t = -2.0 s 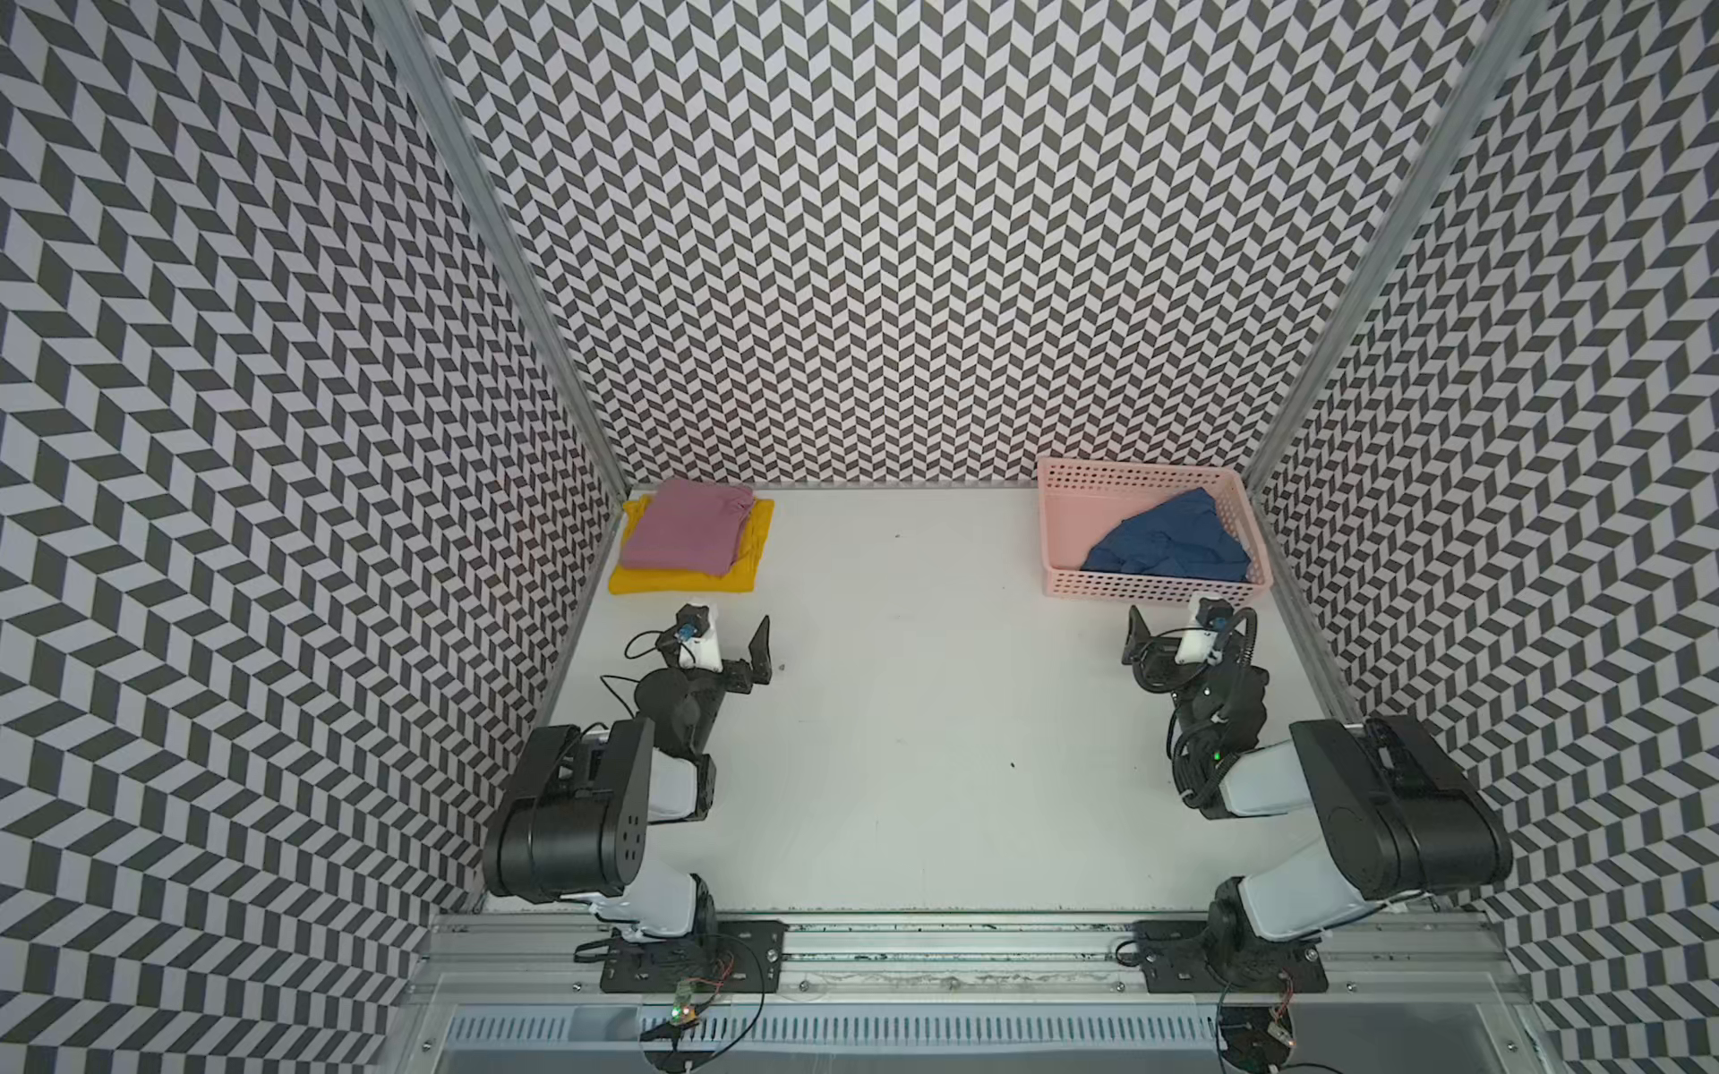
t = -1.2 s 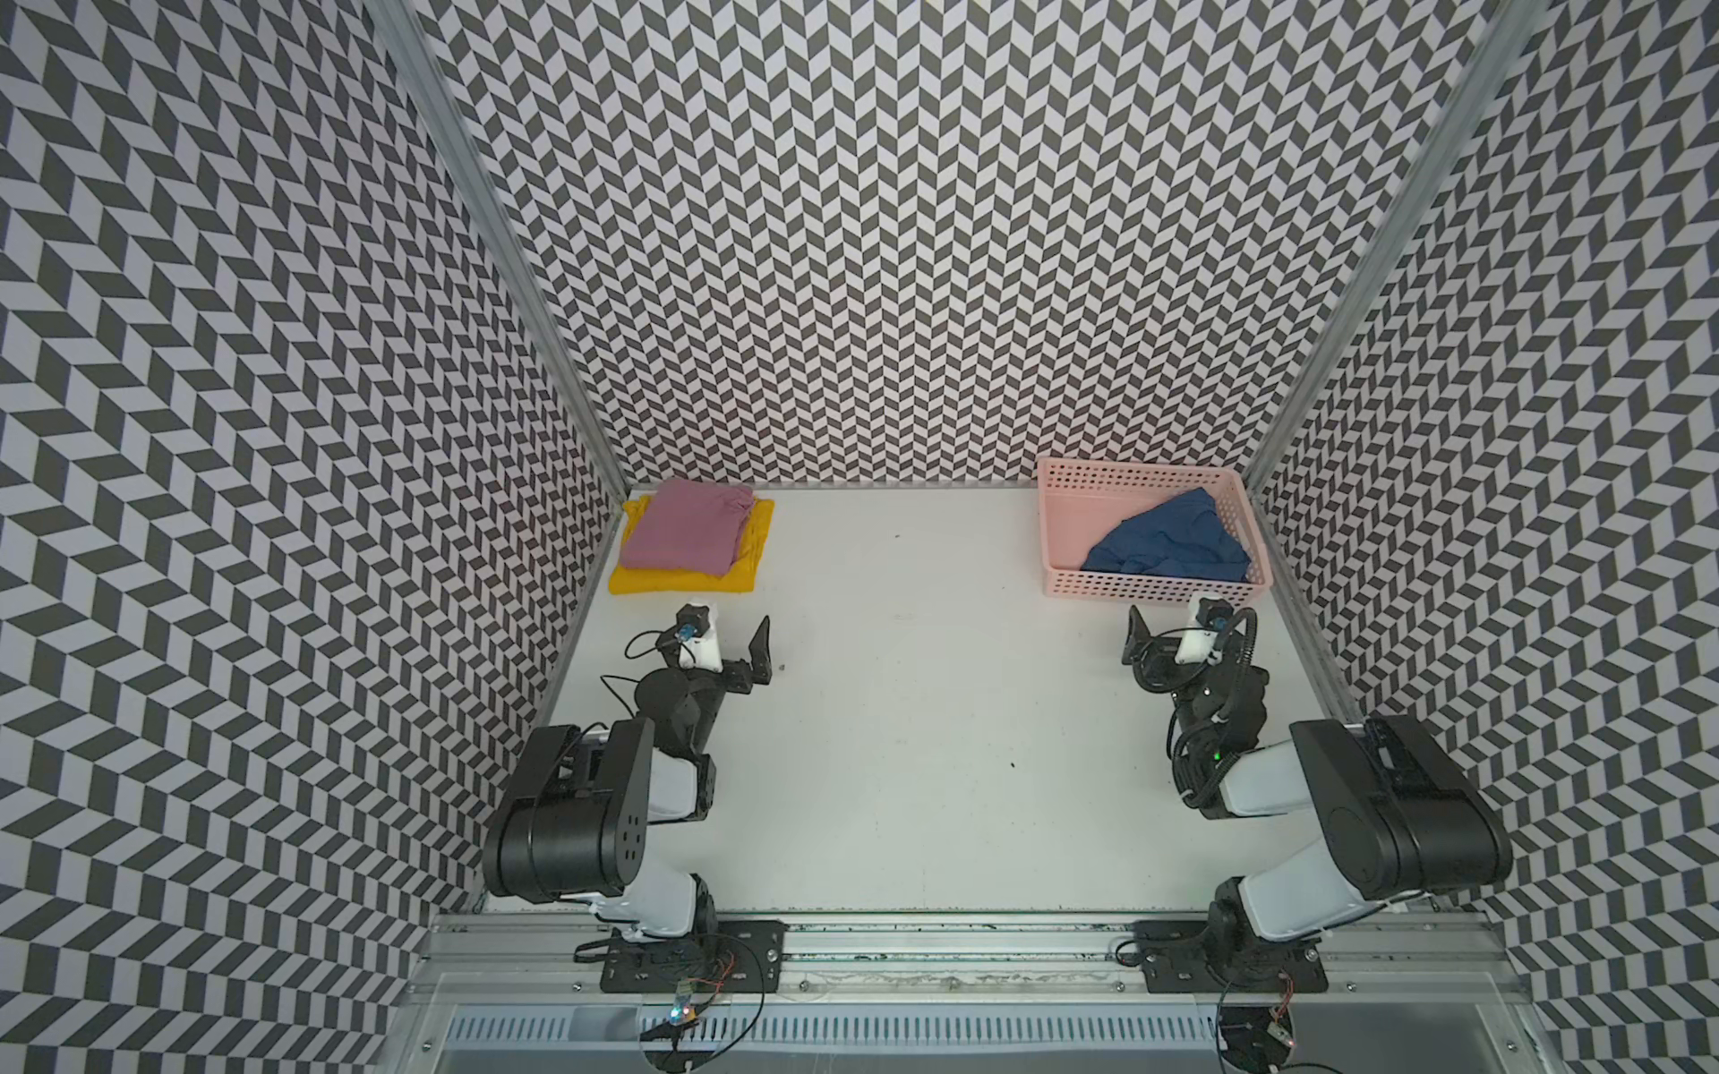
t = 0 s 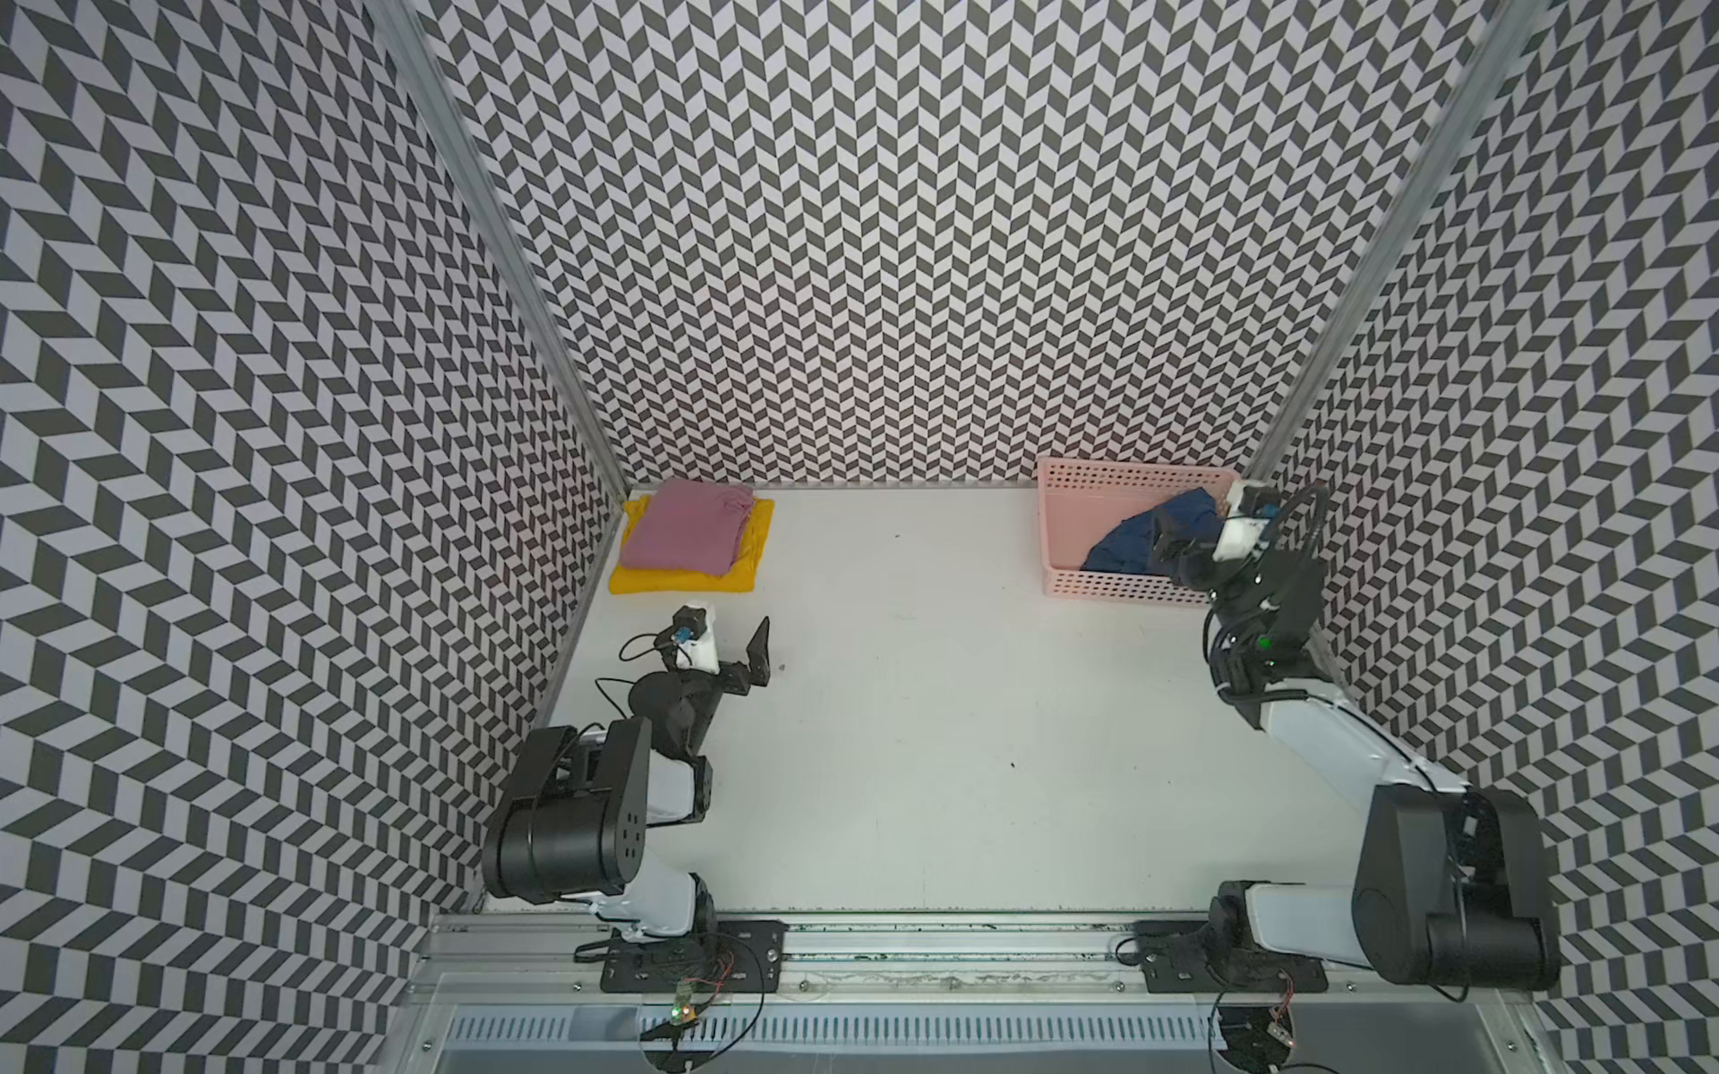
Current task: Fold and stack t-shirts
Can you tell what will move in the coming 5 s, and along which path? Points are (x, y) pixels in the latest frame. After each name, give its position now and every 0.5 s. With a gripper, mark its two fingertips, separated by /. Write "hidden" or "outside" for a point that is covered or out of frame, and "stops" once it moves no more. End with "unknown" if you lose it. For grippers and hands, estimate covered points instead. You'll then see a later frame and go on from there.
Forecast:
blue printed t-shirt: (1171, 542) (1171, 542) (1171, 542) (1170, 544) (1167, 546) (1164, 549) (1165, 558) (1099, 584) (1027, 612) (1017, 686) (1023, 771)
left gripper: (682, 609)/(768, 618) (676, 618)/(762, 624) (689, 603)/(771, 608) (693, 590)/(771, 595) (700, 563)/(776, 567) (706, 535)/(782, 538) (712, 524)/(787, 526) (718, 521)/(794, 524) (724, 519)/(802, 521) (785, 553)/(854, 564) (859, 596)/(919, 618)
right gripper: (1158, 516)/(1238, 505) (1134, 524)/(1213, 513) (1103, 529)/(1177, 517) (1097, 550)/(1161, 536) (1115, 548)/(1170, 541) (1132, 546)/(1178, 546) (1161, 557)/(1175, 557) (1125, 550)/(1135, 548) (1085, 541)/(1093, 537) (1046, 552)/(1080, 543) (1007, 567)/(1074, 553)

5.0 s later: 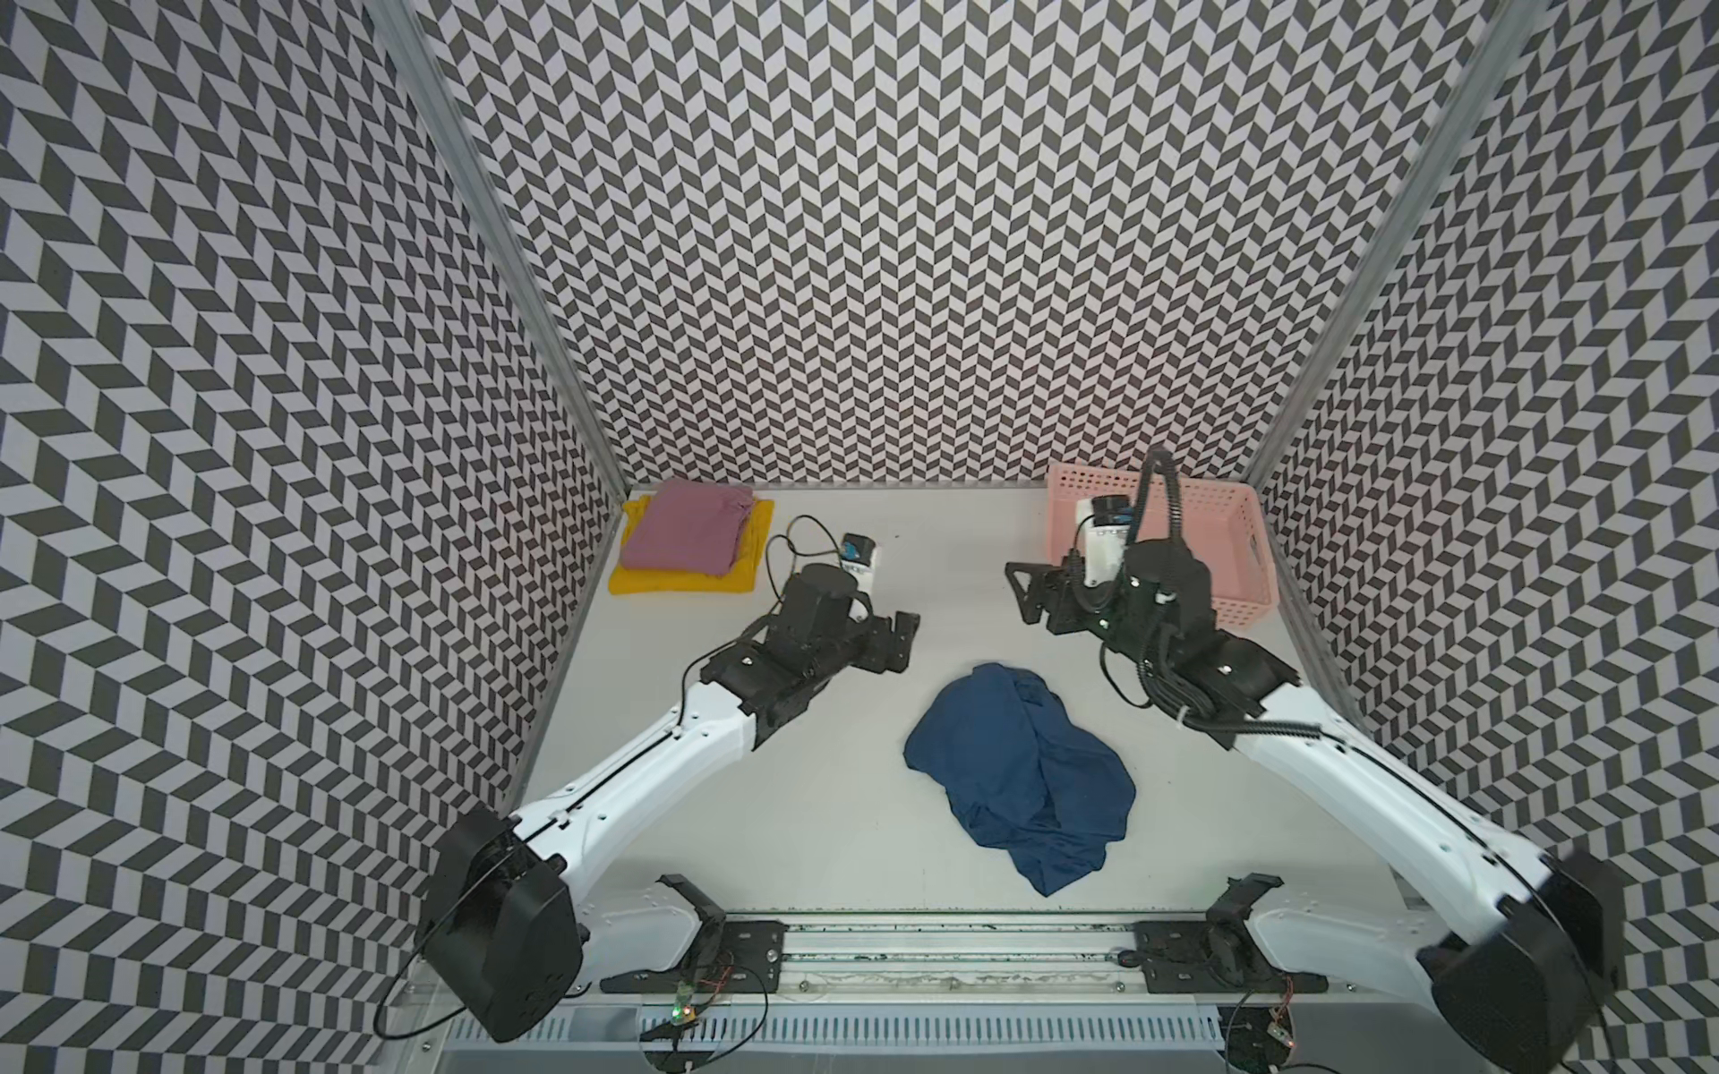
blue printed t-shirt: (1023, 771) (1023, 771) (1031, 776) (1032, 775) (1027, 768) (992, 739) (974, 692) (947, 693) (918, 730) (939, 757) (948, 768)
left gripper: (859, 596)/(919, 618) (972, 749)/(997, 797) (1031, 776)/(1045, 819) (1036, 810)/(1039, 840) (1021, 747)/(1024, 755) (954, 656)/(958, 663) (890, 598)/(897, 601) (814, 583)/(822, 585) (756, 590)/(770, 593) (801, 625)/(845, 630) (806, 698)/(854, 703)
right gripper: (1007, 567)/(1074, 553) (1058, 652)/(1115, 644) (1050, 690)/(1096, 679) (1053, 695)/(1097, 684) (1064, 718)/(1097, 705) (1050, 734)/(1064, 727) (1056, 683)/(1063, 678) (1083, 659)/(1091, 654) (1106, 681)/(1114, 676) (1087, 689)/(1095, 686) (1088, 682)/(1096, 679)

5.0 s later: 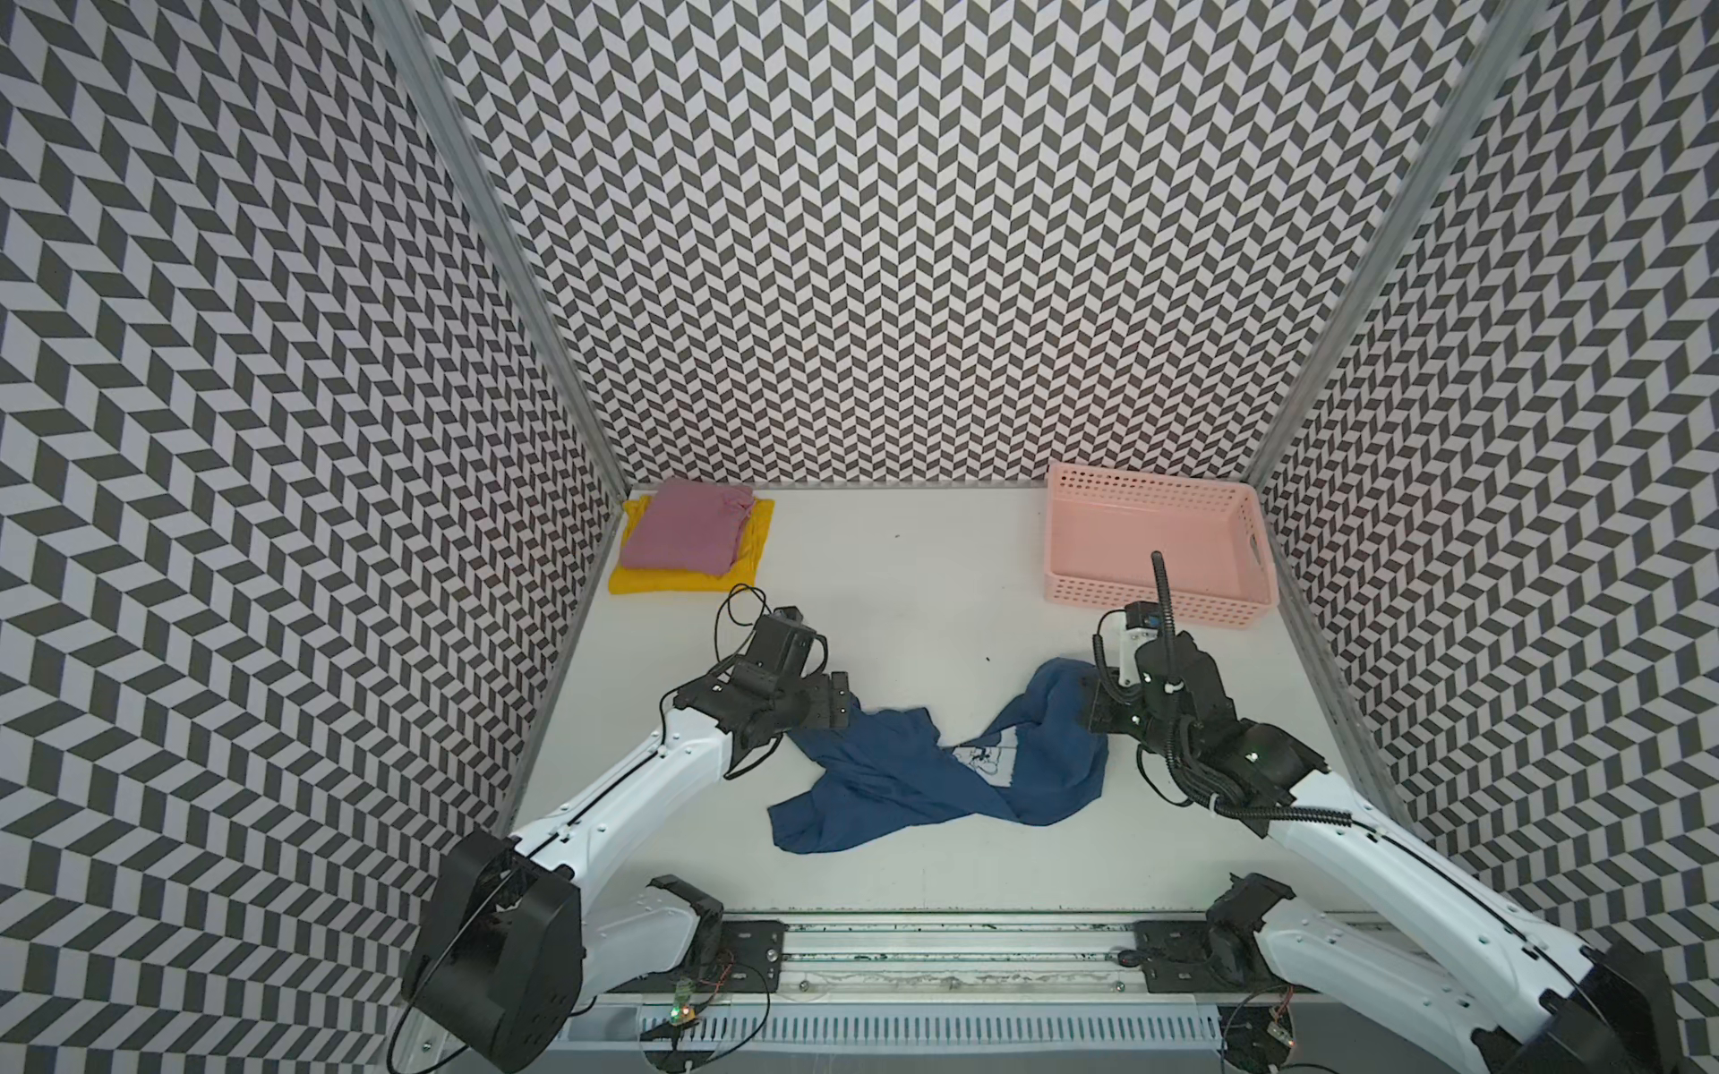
blue printed t-shirt: (948, 768) (948, 768) (943, 765) (921, 744) (921, 744) (916, 741) (905, 736) (911, 733) (911, 733) (911, 733) (906, 710)
left gripper: (806, 698)/(854, 703) (814, 714)/(857, 714) (825, 712)/(833, 712) (803, 652)/(811, 655) (803, 652)/(811, 655) (803, 644)/(811, 647) (803, 644)/(811, 647) (803, 644)/(811, 647) (803, 644)/(811, 647) (803, 644)/(811, 647) (784, 620)/(793, 622)
right gripper: (1088, 682)/(1096, 679) (1082, 690)/(1091, 687) (1072, 709)/(1082, 701) (1066, 671)/(1088, 661) (1056, 744)/(1091, 722) (1042, 779)/(1066, 757) (1015, 698)/(1023, 693) (1018, 639)/(1034, 631) (1048, 733)/(1077, 709) (1037, 752)/(1064, 733) (1061, 719)/(1067, 713)

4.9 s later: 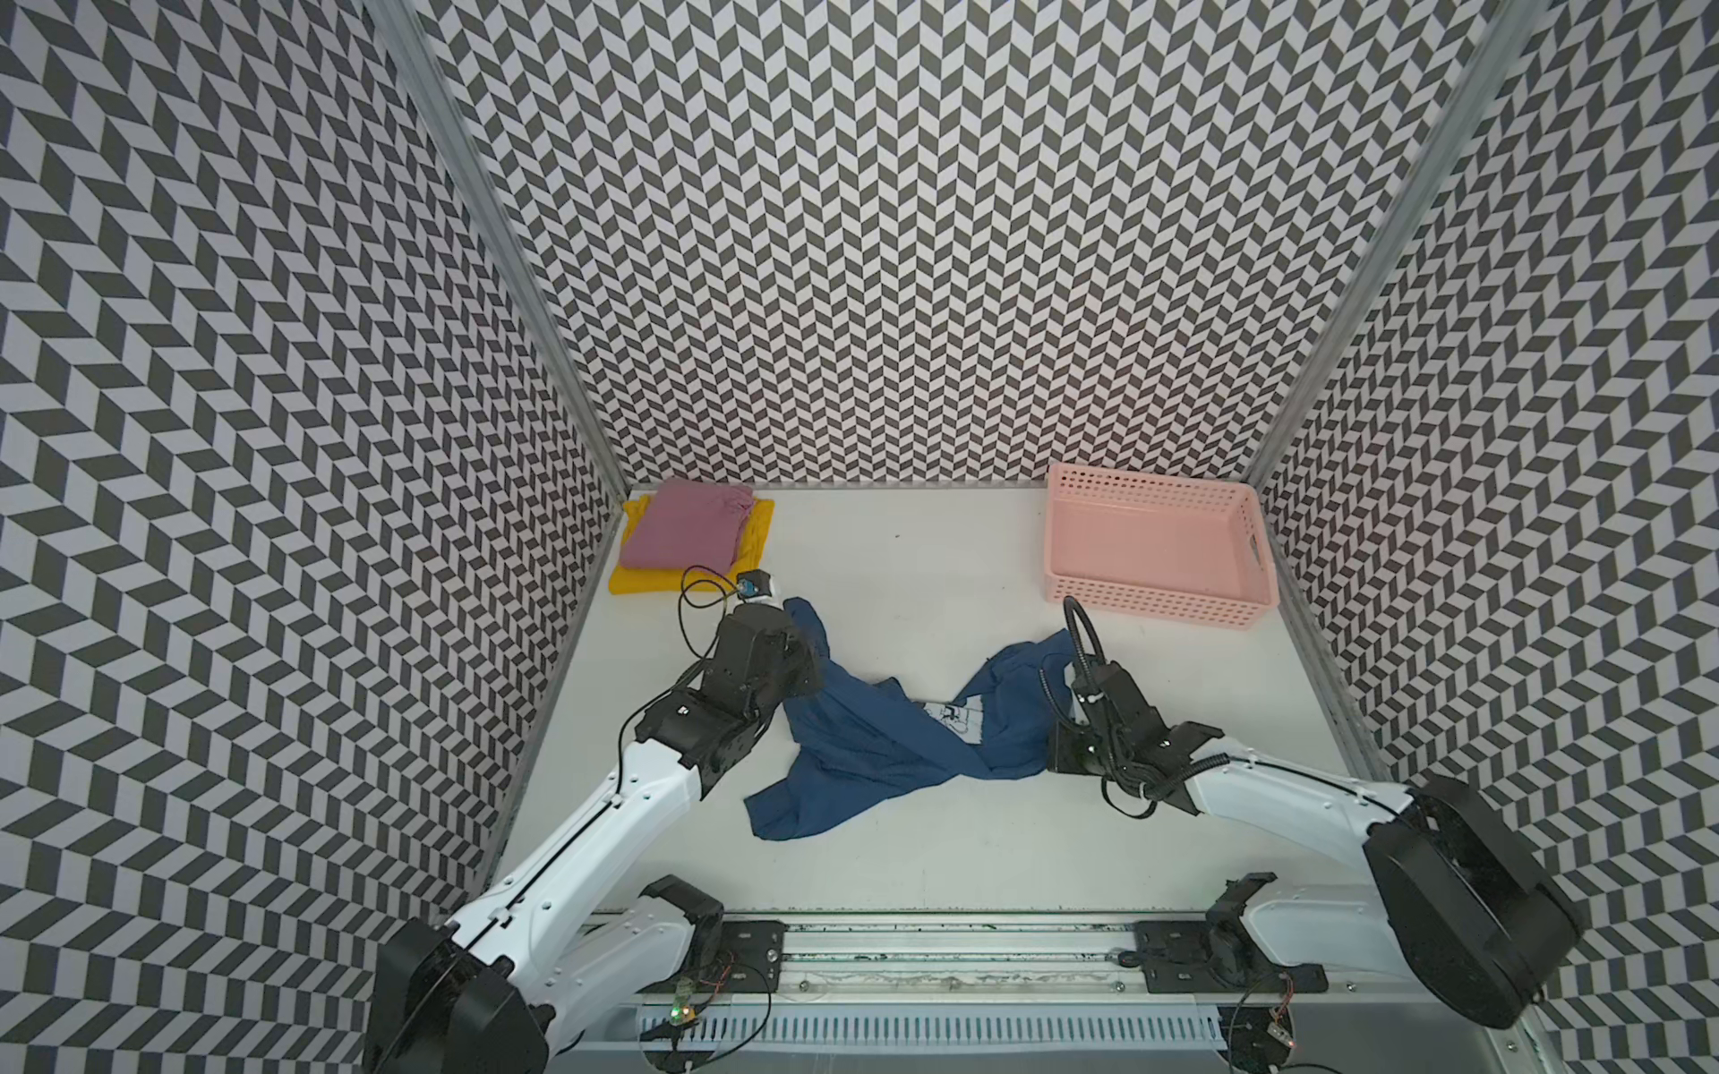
blue printed t-shirt: (908, 728) (894, 596) (908, 636) (917, 722) (919, 729) (915, 561) (897, 619) (894, 728) (900, 771) stops
left gripper: (798, 636)/(806, 639) (698, 513)/(709, 516) (655, 548)/(666, 550) (762, 595)/(770, 598) (801, 592)/(810, 594) (786, 452)/(794, 455) (747, 545)/(755, 548) (733, 659)/(767, 665) (730, 693)/(791, 703) (720, 682)/(777, 689) (709, 671)/(763, 676)
right gripper: (1050, 744)/(1056, 738) (1131, 556)/(1139, 550) (1201, 596)/(1211, 591) (1087, 624)/(1095, 621) (1037, 626)/(1045, 624) (1039, 525)/(1048, 521) (1053, 615)/(1061, 609) (1048, 729)/(1066, 714) (1035, 765)/(1064, 739) (1017, 715)/(1046, 693) (999, 665)/(1028, 646)

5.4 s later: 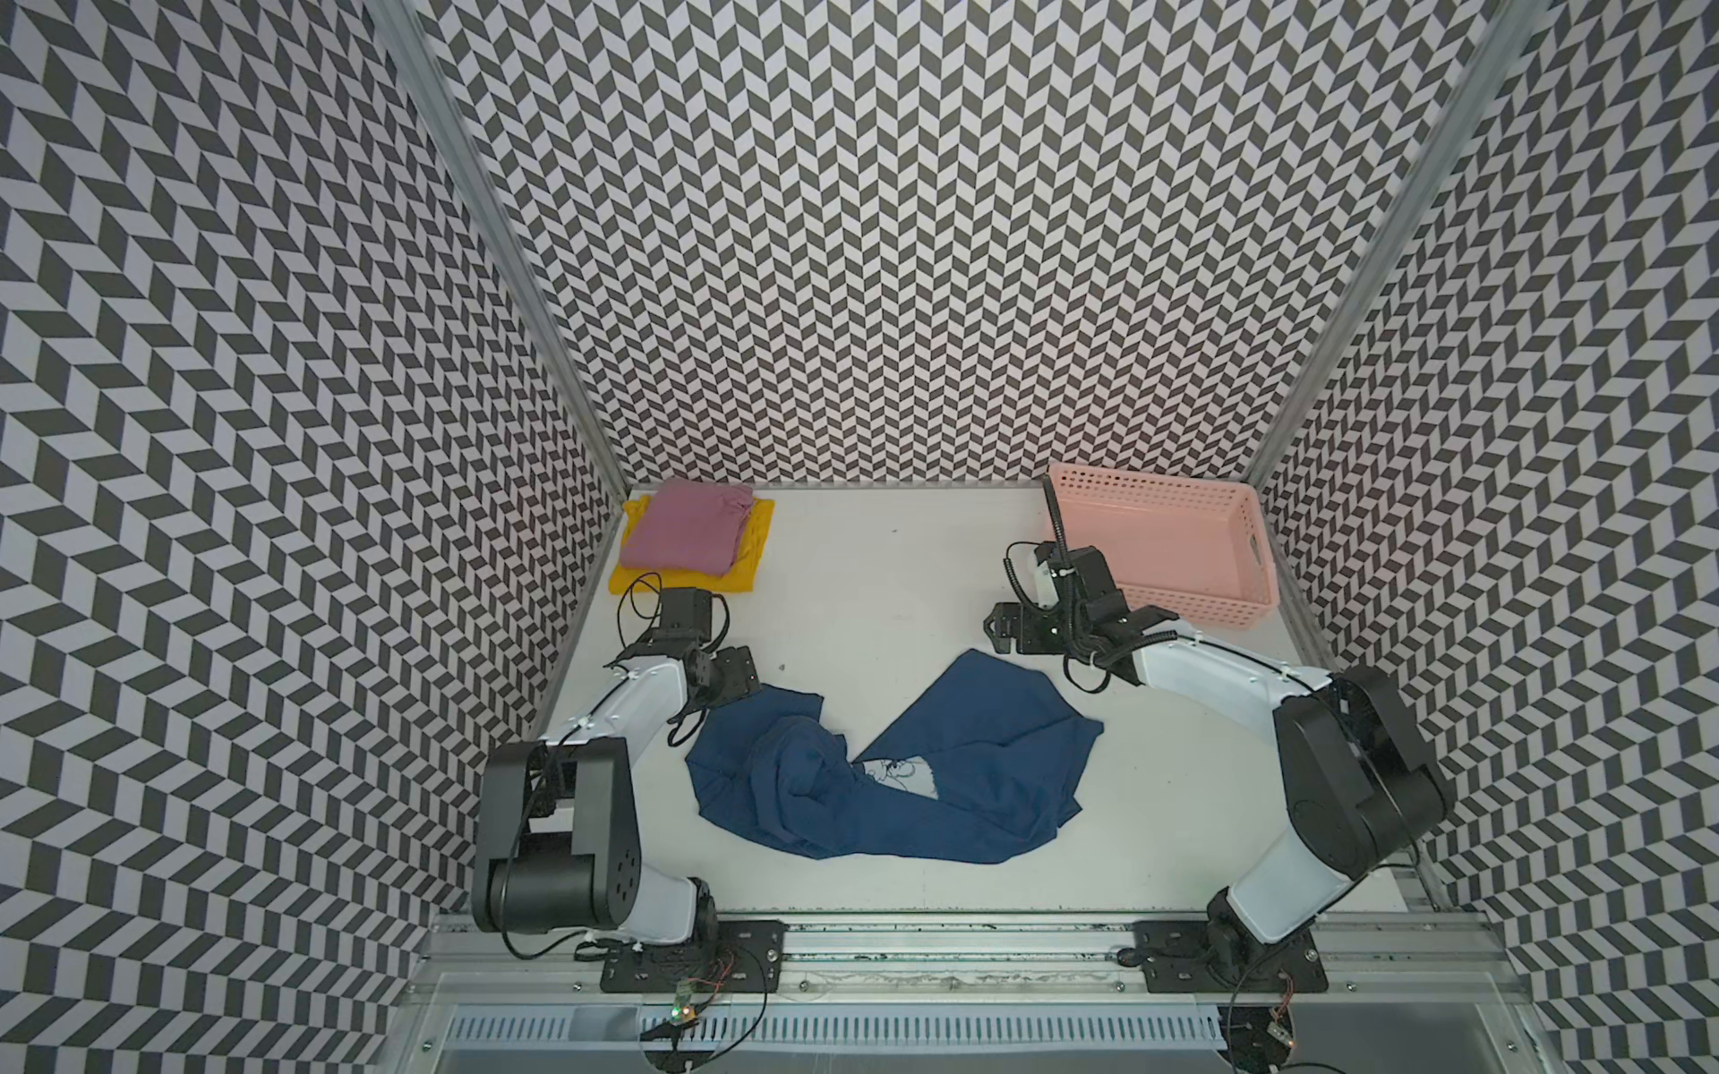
blue printed t-shirt: (900, 771) (900, 771) (900, 771) (901, 757) (906, 723) (910, 689) (897, 644) (888, 618) (868, 586) (831, 683) (886, 809)
left gripper: (701, 663)/(752, 666) (703, 667)/(751, 669) (705, 671)/(750, 672) (708, 658)/(745, 659) (711, 619)/(735, 620) (714, 580)/(725, 582) (678, 509)/(686, 511) (641, 439)/(649, 441) (602, 389)/(612, 393) (379, 557)/(396, 561) (543, 532)/(557, 534)
right gripper: (986, 628)/(1015, 612) (982, 632)/(1009, 619) (977, 637)/(1003, 627) (979, 628)/(1000, 621) (988, 601)/(1004, 595) (997, 575)/(1007, 569) (1057, 550)/(1065, 545) (1103, 524)/(1111, 518) (1128, 499)/(1136, 494) (1268, 562)/(1278, 555) (1201, 595)/(1210, 589)

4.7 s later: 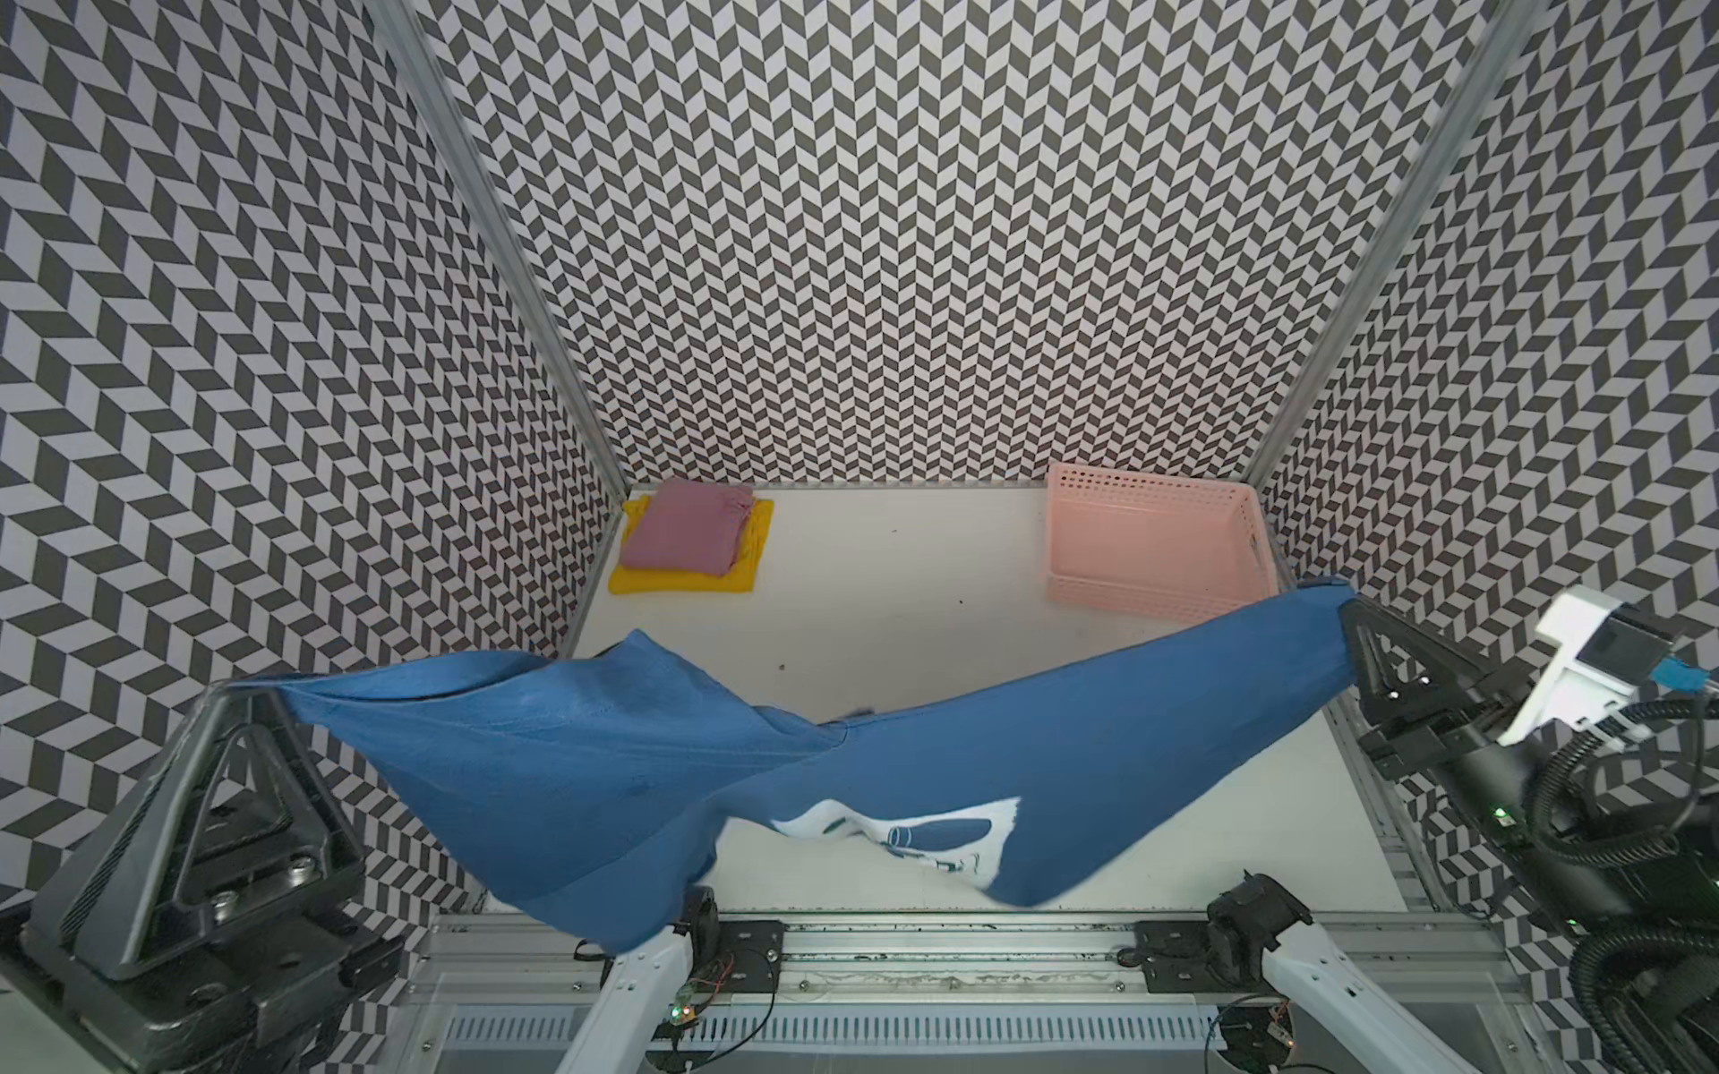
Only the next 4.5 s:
blue printed t-shirt: (819, 771) (907, 806) (903, 730) (891, 631) (876, 805) (929, 834) (928, 792) (910, 743) (892, 693) (892, 698)
left gripper: (247, 685)/(269, 687) (658, 479)/(668, 481) (739, 469)/(747, 471) (593, 441)/(606, 443) (161, 644)/(184, 647) (614, 549)/(626, 552) (755, 513)/(763, 516) (761, 510)/(770, 513) (768, 507)/(776, 510) (751, 561)/(786, 564)
right gripper: (1340, 607)/(1351, 599) (1140, 591)/(1148, 585) (1063, 591)/(1071, 585) (1206, 519)/(1216, 514) (1477, 606)/(1492, 598) (1207, 621)/(1216, 615) (1105, 619)/(1114, 613) (1081, 617)/(1089, 611) (1056, 615)/(1064, 609) (1056, 609)/(1085, 602)

